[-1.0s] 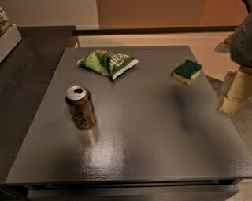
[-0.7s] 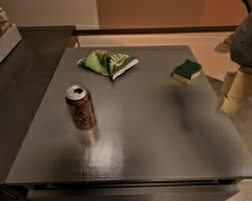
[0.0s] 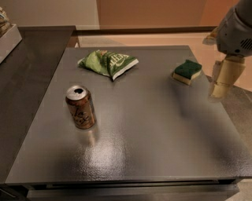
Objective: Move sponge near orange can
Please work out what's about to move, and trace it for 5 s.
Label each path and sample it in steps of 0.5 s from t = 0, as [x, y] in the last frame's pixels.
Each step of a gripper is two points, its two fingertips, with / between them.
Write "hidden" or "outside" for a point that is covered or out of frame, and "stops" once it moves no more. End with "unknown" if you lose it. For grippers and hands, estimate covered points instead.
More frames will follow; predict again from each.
green and yellow sponge: [187, 72] [187, 72] [187, 72] [187, 72] [187, 72] [187, 72] [187, 73] [187, 73] [187, 73] [184, 74] [180, 71]
robot gripper: [204, 42]/[213, 100] [204, 41]/[214, 92] [205, 42]/[216, 89] [204, 45]/[216, 88] [201, 48]/[214, 87] [198, 50]/[210, 87] [194, 55]/[205, 85] [191, 59]/[200, 83] [188, 64]/[195, 82] [186, 65]/[192, 81] [182, 62]/[188, 78]

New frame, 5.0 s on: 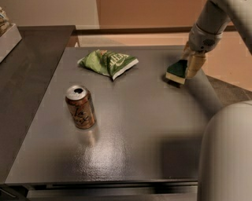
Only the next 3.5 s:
green and yellow sponge: [180, 71] [169, 72] [155, 84] [141, 96] [128, 100] [121, 101] [117, 101] [116, 101]
robot gripper: [182, 62]/[188, 78] [170, 62]/[178, 79] [156, 74]/[165, 92] [141, 84]/[152, 104] [128, 88]/[139, 108] [120, 88]/[132, 109] [117, 89]/[129, 109] [116, 89]/[128, 110]

